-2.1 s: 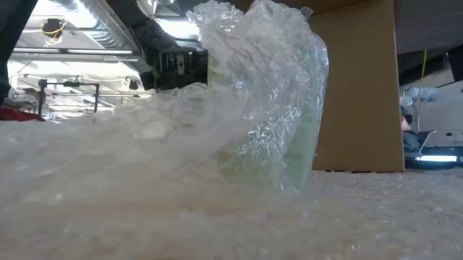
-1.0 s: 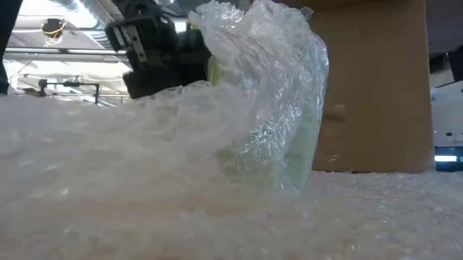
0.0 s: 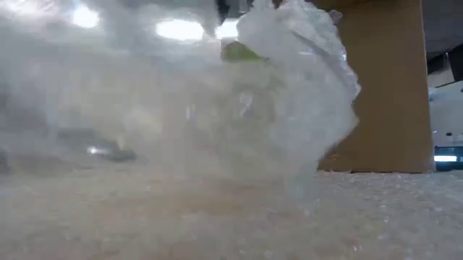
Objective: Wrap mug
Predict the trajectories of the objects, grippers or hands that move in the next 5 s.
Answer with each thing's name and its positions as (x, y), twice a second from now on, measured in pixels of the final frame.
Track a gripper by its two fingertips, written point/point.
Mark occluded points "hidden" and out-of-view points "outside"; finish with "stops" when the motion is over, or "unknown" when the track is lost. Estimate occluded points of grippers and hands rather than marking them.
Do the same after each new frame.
clear bubble wrap sheet: (184, 88) (186, 81) (185, 79) (183, 80) (182, 81) (191, 81) (214, 81) (236, 81) (216, 81) (195, 102) (203, 106)
open cardboard box: (352, 86) (352, 86) (351, 86) (350, 86) (340, 87) (327, 88) (319, 89) (311, 90) stops
left gripper: outside (279, 32)/(271, 43) (280, 32)/(272, 43) (281, 32)/(274, 43) (286, 36)/(278, 47) (283, 38)/(274, 48) (268, 32)/(258, 42) (253, 26)/(242, 36) (255, 17)/(245, 27) (254, 26)/(243, 37) (252, 28)/(241, 39)
right gripper: outside outside outside outside outside (279, 18)/(300, 22) (279, 18)/(300, 22) (279, 18)/(300, 22) (273, 24)/(292, 27) (265, 22)/(286, 26) (266, 20)/(288, 23)

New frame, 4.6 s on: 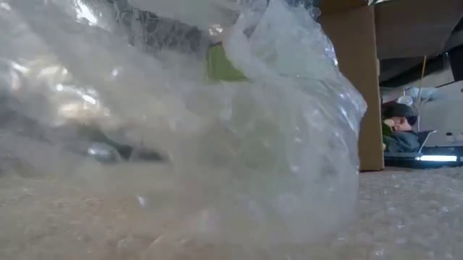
clear bubble wrap sheet: (192, 107) (206, 106) (220, 105) (231, 107) (230, 117) (228, 126) (228, 126) (228, 126) (228, 126) (228, 124) (228, 111)
left gripper: (253, 29)/(242, 40) (252, 28)/(241, 38) (251, 26)/(240, 37) (250, 26)/(239, 37) (252, 29)/(241, 39) (253, 32)/(242, 42) (249, 27)/(238, 36) (244, 22)/(235, 31) (245, 24)/(235, 32) (249, 29)/(238, 39) (248, 28)/(237, 38)
right gripper: (264, 22)/(286, 25) (267, 19)/(288, 23) (269, 17)/(291, 20) (271, 14)/(293, 18) (269, 14)/(291, 18) (268, 14)/(289, 18) (268, 13)/(289, 17) (268, 11)/(289, 15) (265, 12)/(287, 16) (261, 14)/(283, 18) (260, 14)/(282, 18)

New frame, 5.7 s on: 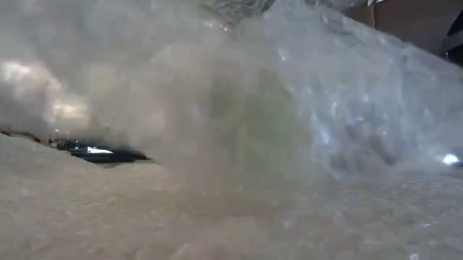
green mug: (262, 113) (257, 113) (261, 114) (260, 114) (259, 114) (259, 115) (258, 115) (260, 118) (258, 118) (255, 120) (254, 120)
clear bubble wrap sheet: (228, 88) (242, 81) (247, 78) (247, 79) (249, 80) (251, 81) (258, 82) (260, 90) (257, 94) (250, 94) (250, 95)
left gripper: (246, 25)/(235, 36) (242, 40)/(231, 49) (242, 56)/(231, 65) (242, 58)/(231, 66) (242, 58)/(231, 67) (242, 59)/(231, 68) (242, 58)/(231, 66) (199, 9)/(188, 16) (216, 13)/(205, 20) (231, 61)/(221, 71) (231, 61)/(221, 71)
right gripper: (260, 14)/(282, 18) (260, 11)/(282, 14) (271, 11)/(293, 14) (275, 14)/(297, 18) (275, 16)/(297, 19) (275, 17)/(297, 21) (275, 18)/(297, 22) (264, 29)/(286, 32) (253, 36)/(273, 38) (246, 40)/(264, 42) (242, 40)/(260, 42)

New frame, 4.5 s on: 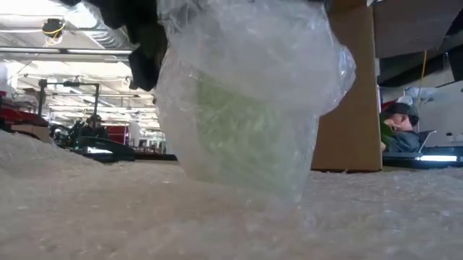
green mug: (255, 120) (254, 120) (249, 119) (244, 119) (241, 118) (243, 118) (243, 118) (240, 118) stops
clear bubble wrap sheet: (250, 94) (250, 95) (237, 95) (224, 95) (210, 94) (207, 92) (206, 92) (203, 94) (202, 96) (209, 97) (220, 96)
left gripper: (231, 61)/(221, 71) (231, 61)/(221, 71) (217, 53)/(207, 63) (205, 49)/(194, 58) (199, 58)/(188, 66) (187, 26)/(177, 35) (147, 5)/(138, 11) (128, 17)/(122, 23) (117, 32)/(112, 40) (109, 30)/(105, 41) (110, 31)/(106, 42)
right gripper: (246, 40)/(264, 42) (242, 40)/(260, 42) (236, 48)/(253, 50) (230, 54)/(246, 56) (228, 53)/(244, 55) (223, 36)/(240, 39) (218, 32)/(236, 35) (215, 42)/(233, 43) (216, 51)/(234, 52) (228, 55)/(245, 56) (228, 65)/(245, 66)

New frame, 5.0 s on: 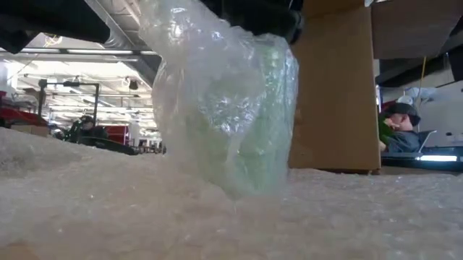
green mug: (239, 117) (239, 117) (239, 117) (239, 117) (239, 117) (239, 117) (239, 117) (239, 117) (239, 117) (245, 113) (253, 105)
clear bubble wrap sheet: (220, 96) (219, 95) (218, 95) (218, 95) (217, 95) (217, 95) (217, 95) (217, 95) (217, 95) (227, 91) (243, 85)
open cardboard box: (307, 90) (307, 90) (307, 90) (307, 90) (307, 90) (307, 90) (307, 90) (299, 90) (293, 90) stops
left gripper: (110, 31)/(106, 42) (111, 31)/(106, 42) (110, 31)/(106, 43) (101, 29)/(97, 40) (96, 31)/(91, 42) (121, 48)/(116, 58) (161, 68)/(156, 77) (171, 75)/(166, 84) (174, 80)/(168, 89) (167, 81)/(161, 90) (157, 81)/(153, 89)
right gripper: (228, 65)/(245, 66) (239, 64)/(255, 65) (253, 56)/(269, 58) outside outside outside outside (321, 22)/(331, 17) (267, 46)/(279, 43) (250, 46)/(266, 50) (256, 33)/(276, 37)

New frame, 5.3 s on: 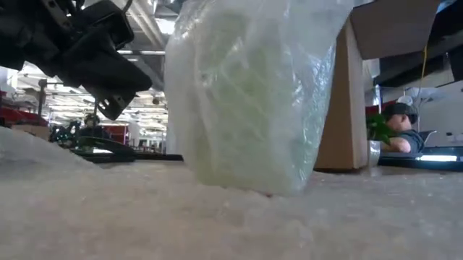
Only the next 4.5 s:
green mug: (258, 101) (224, 9) hidden hidden hidden hidden hidden hidden hidden hidden
clear bubble wrap sheet: (253, 81) (221, 4) hidden hidden hidden hidden hidden hidden hidden hidden
left gripper: (152, 80)/(148, 89) (148, 79)/(145, 89) (148, 79)/(145, 87) (148, 79)/(145, 87) (148, 79)/(145, 87) (149, 79)/(145, 87) (168, 90)/(165, 97) (184, 99)/(181, 107) stops

